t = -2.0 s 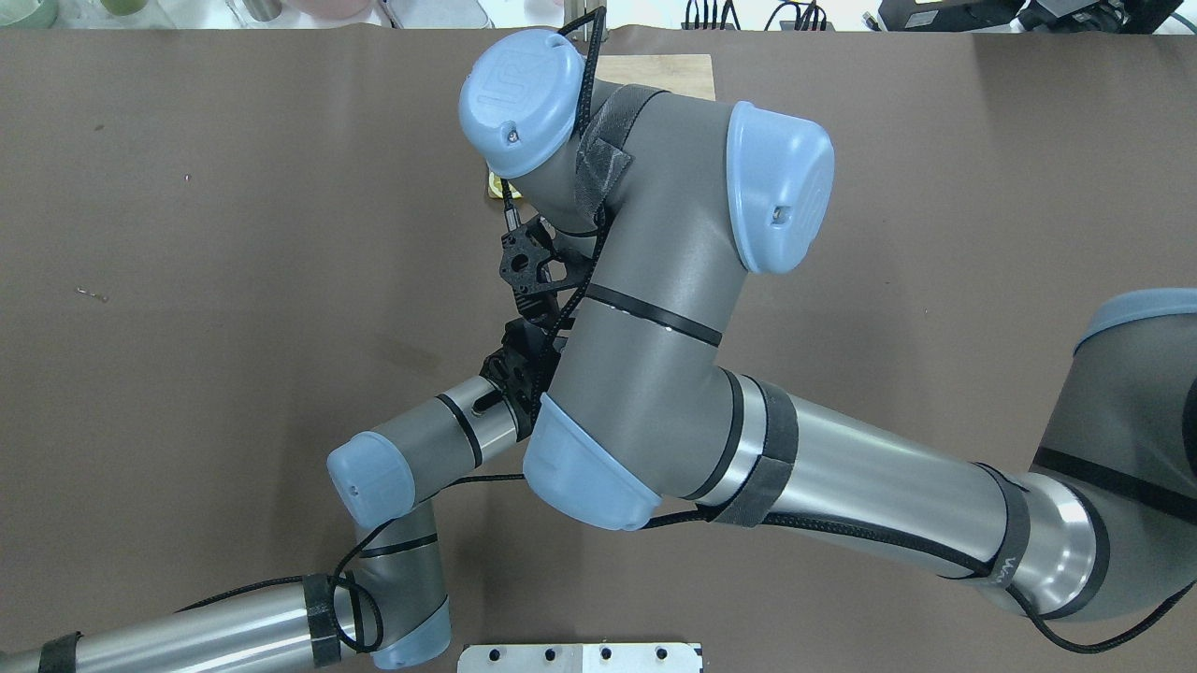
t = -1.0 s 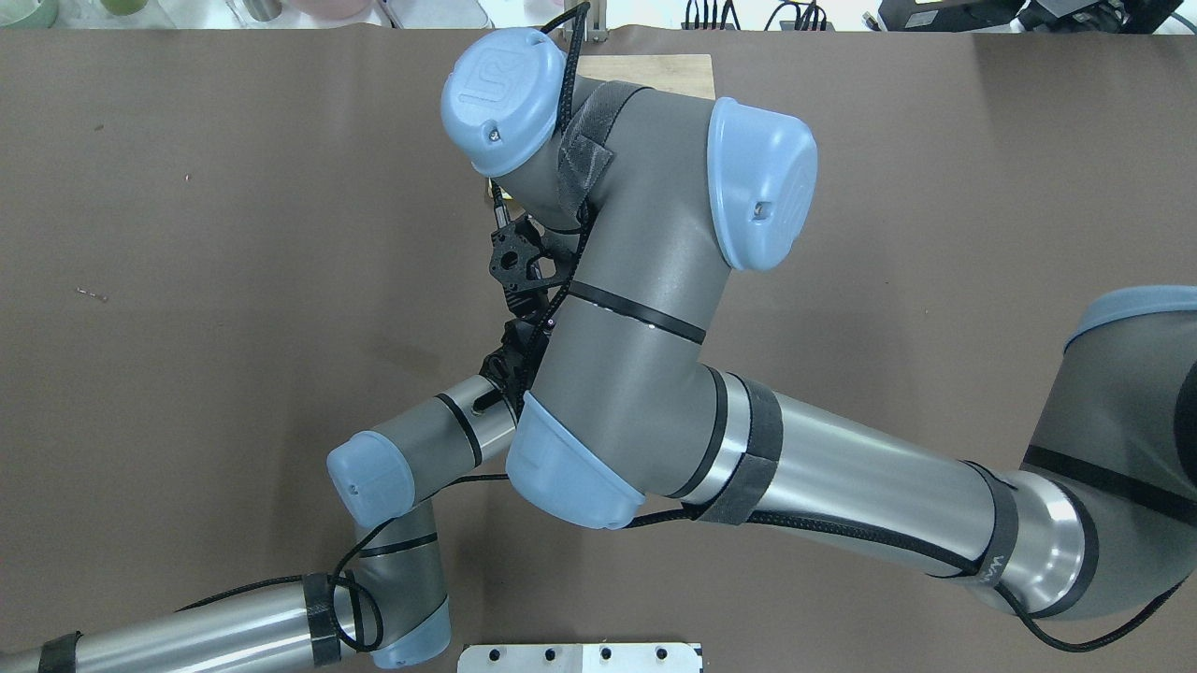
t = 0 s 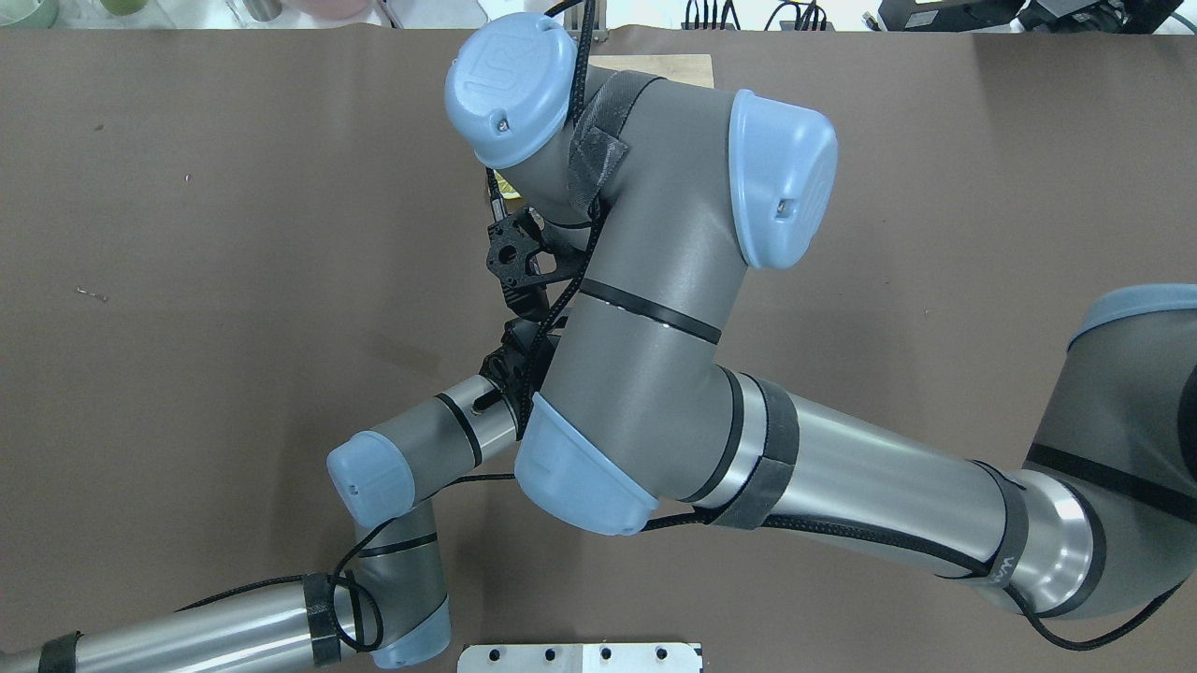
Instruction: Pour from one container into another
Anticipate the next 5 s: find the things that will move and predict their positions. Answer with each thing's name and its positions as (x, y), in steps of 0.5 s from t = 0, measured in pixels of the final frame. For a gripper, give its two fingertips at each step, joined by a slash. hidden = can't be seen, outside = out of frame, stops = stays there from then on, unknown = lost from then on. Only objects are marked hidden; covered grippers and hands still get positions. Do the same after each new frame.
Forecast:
steel jigger: hidden hidden (629, 314) (599, 262) (566, 211) (510, 165) (456, 121) (424, 95) (389, 98) (351, 112) (313, 139)
small clear glass cup: hidden hidden (718, 254) (795, 199) (868, 147) (895, 134) (919, 125) (929, 141) (942, 175) (961, 223) (963, 243)
robot's left gripper: (638, 320)/(649, 334) (638, 319)/(648, 333) (636, 316)/(647, 330) (624, 291)/(634, 305) (571, 210)/(583, 223) (509, 163)/(521, 177) (460, 119)/(473, 132) (424, 94)/(438, 107) (393, 96)/(407, 109) (354, 118)/(368, 129) (315, 135)/(330, 143)
robot's right gripper: (683, 315)/(667, 275) (698, 314)/(681, 272) (740, 284)/(726, 240) (798, 241)/(787, 197) (874, 189)/(866, 146) (902, 169)/(899, 127) (907, 159)/(910, 121) (910, 167)/(917, 133) (926, 196)/(931, 163) (949, 248)/(947, 214) (955, 272)/(947, 237)

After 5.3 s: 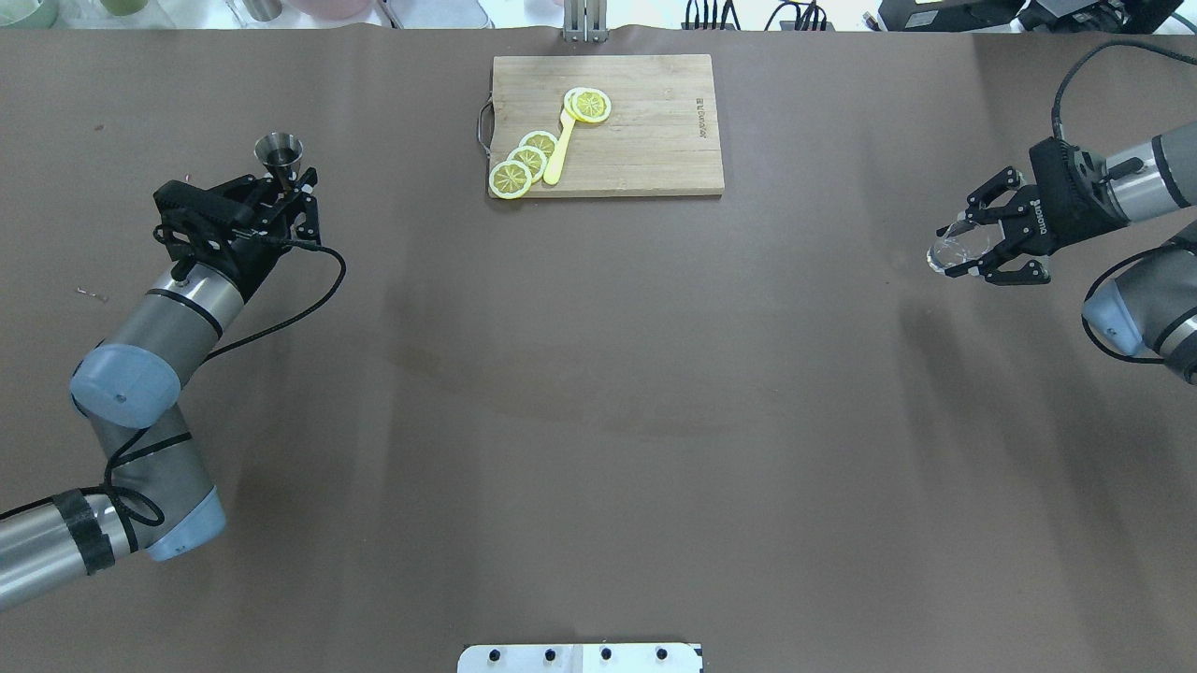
steel jigger: (292, 163) (271, 168) (250, 172) (230, 177) (222, 181) (215, 184) (212, 186) (209, 188) (204, 190) (197, 193) (191, 196)
small clear glass cup: (956, 249) (943, 261) (930, 274) (917, 287) stops
robot's left gripper: (300, 167)/(316, 173) (261, 186)/(277, 191) (251, 182)/(266, 185) (244, 181)/(260, 182) (228, 181)/(244, 181) (219, 184)/(236, 183) (213, 186)/(230, 185) (208, 186)/(225, 185) (201, 190)/(218, 187) (187, 188)/(205, 185) (182, 188)/(199, 185)
robot's right gripper: (945, 272)/(938, 238) (919, 287)/(912, 253) (910, 306)/(902, 274) (911, 312)/(902, 280) (910, 312)/(902, 278) (920, 319)/(904, 259) (914, 310)/(900, 249) (929, 250)/(925, 185) (995, 146)/(1010, 82) (1051, 106)/(1086, 58) (1150, 136)/outside

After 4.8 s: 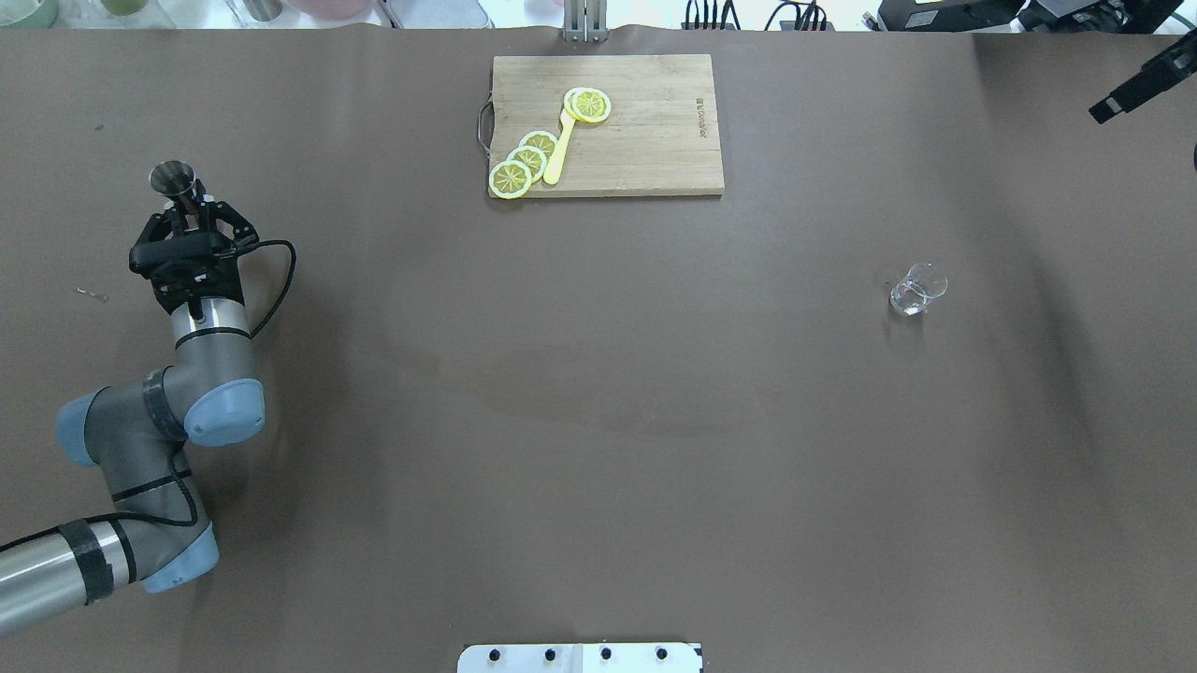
steel jigger: (193, 194) (189, 198) (185, 202) (189, 209) (191, 215) (193, 221) stops
robot's left gripper: (182, 187)/(199, 185) (180, 188)/(197, 185) (180, 192)/(196, 188) (184, 199)/(199, 194) (187, 207)/(202, 203) stops
robot's right gripper: (1093, 116)/(1138, 81) outside outside outside outside outside stops

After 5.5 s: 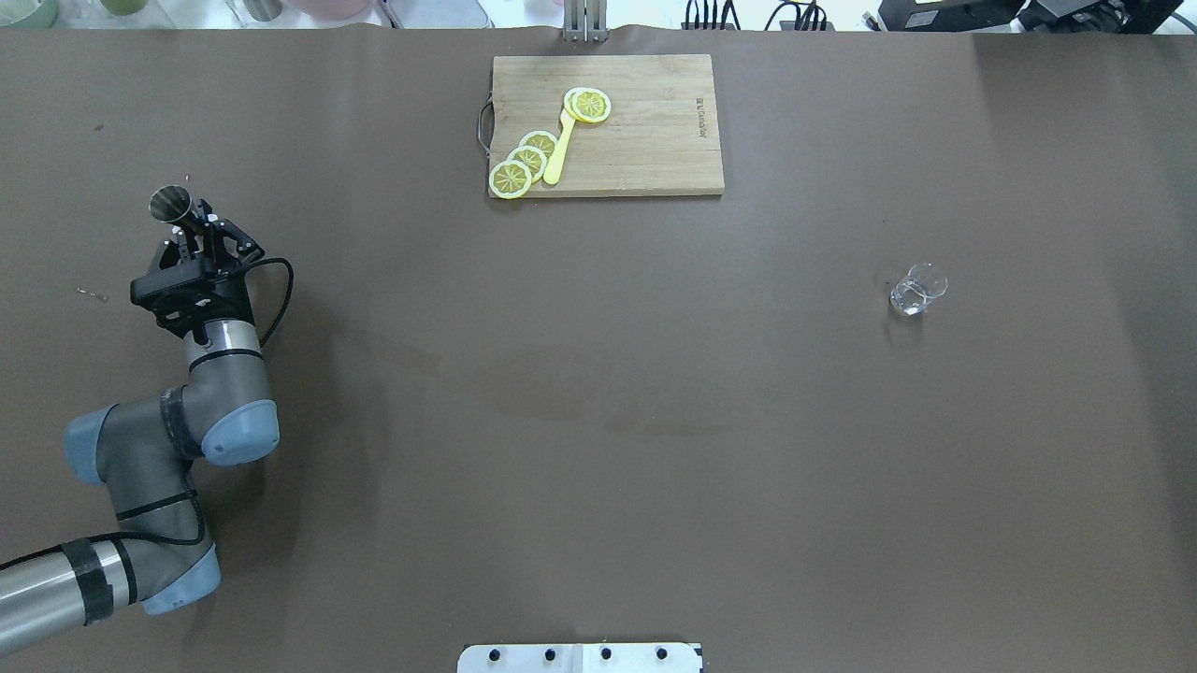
robot's left gripper: (189, 209)/(204, 204) (186, 213)/(207, 206) (177, 219)/(213, 208) (155, 232)/(224, 211) (139, 243)/(211, 223) (143, 243)/(216, 223) (142, 239)/(215, 219) (111, 239)/(189, 218) (83, 241)/(167, 221) (89, 232)/(181, 213) (145, 211)/(243, 194)

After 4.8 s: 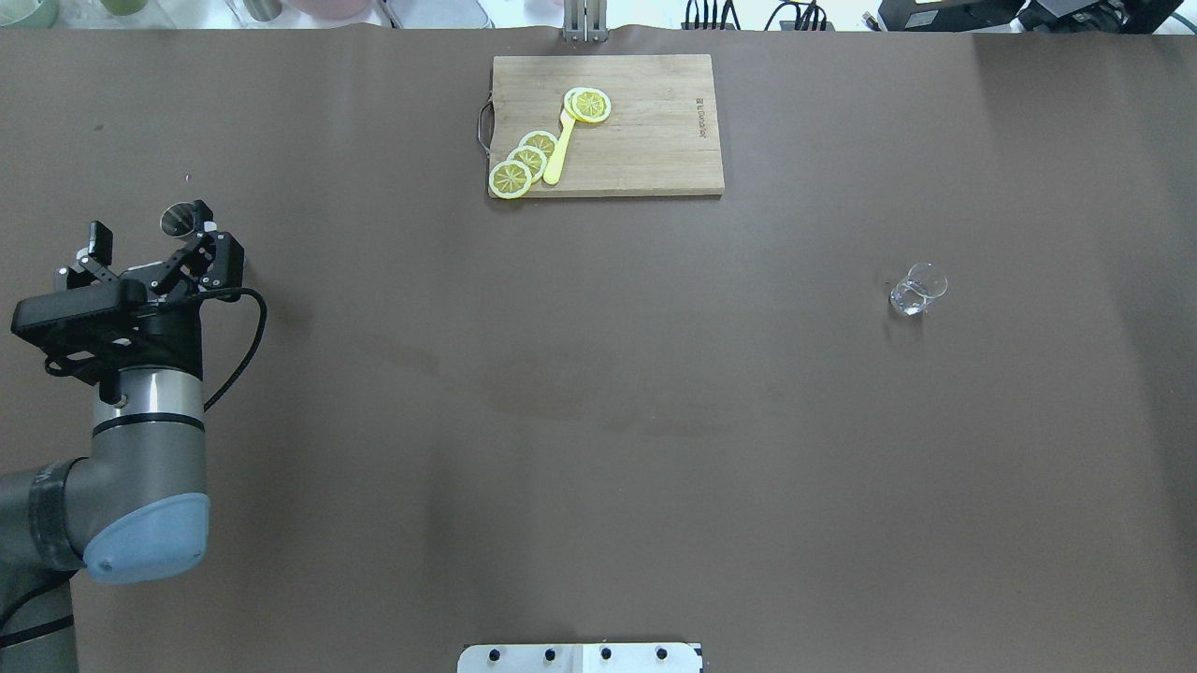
robot's left gripper: (106, 223)/(201, 204) (192, 186)/(294, 178) (232, 88)/(338, 111) (238, 13)/(326, 64) (170, 15)/(246, 54) outside/(72, 21) outside outside outside outside outside

